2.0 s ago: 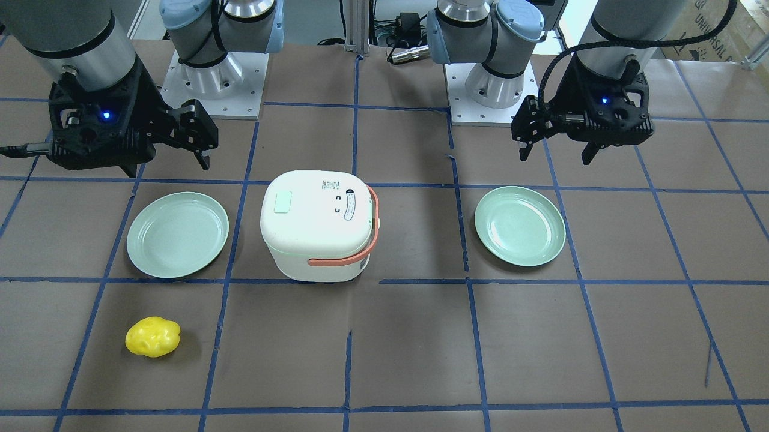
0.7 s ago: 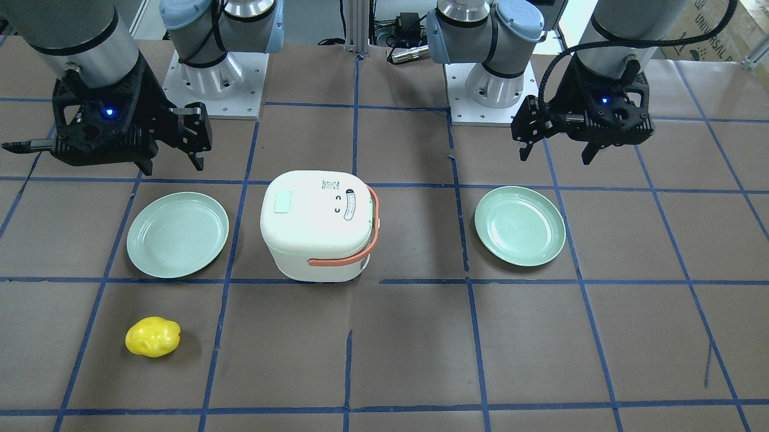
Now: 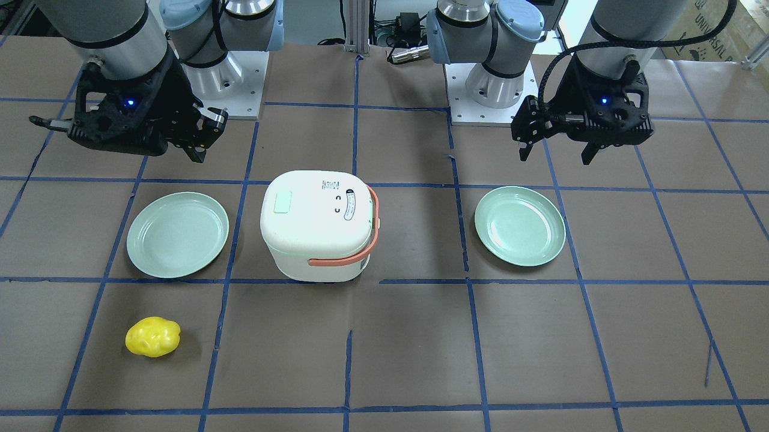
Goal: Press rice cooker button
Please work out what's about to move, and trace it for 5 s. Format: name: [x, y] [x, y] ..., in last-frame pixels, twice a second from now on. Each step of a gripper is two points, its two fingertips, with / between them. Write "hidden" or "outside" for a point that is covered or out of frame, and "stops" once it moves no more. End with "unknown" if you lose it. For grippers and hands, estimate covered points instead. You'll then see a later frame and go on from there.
robot's right gripper: [204, 158]/[196, 157] [256, 163]/[255, 163] [269, 174]/[268, 174] [278, 187]/[278, 187] [279, 195]/[278, 195] [280, 197]/[280, 197] stops

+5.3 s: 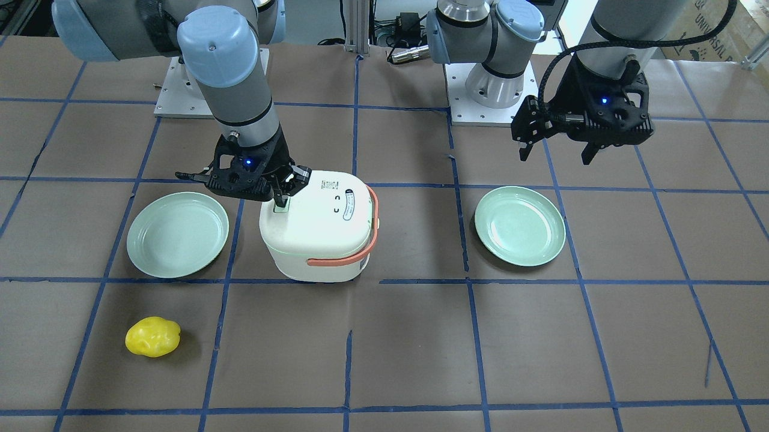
robot's right gripper: [282, 201]/[281, 201] [282, 202]/[281, 202] [282, 202]/[279, 202] [276, 198]/[268, 197] [238, 185]/[215, 182] [177, 161]/[148, 157] [165, 137]/[102, 127] [189, 144]/[124, 137] [204, 147]/[141, 142] [201, 155]/[137, 149] [196, 159]/[131, 154]

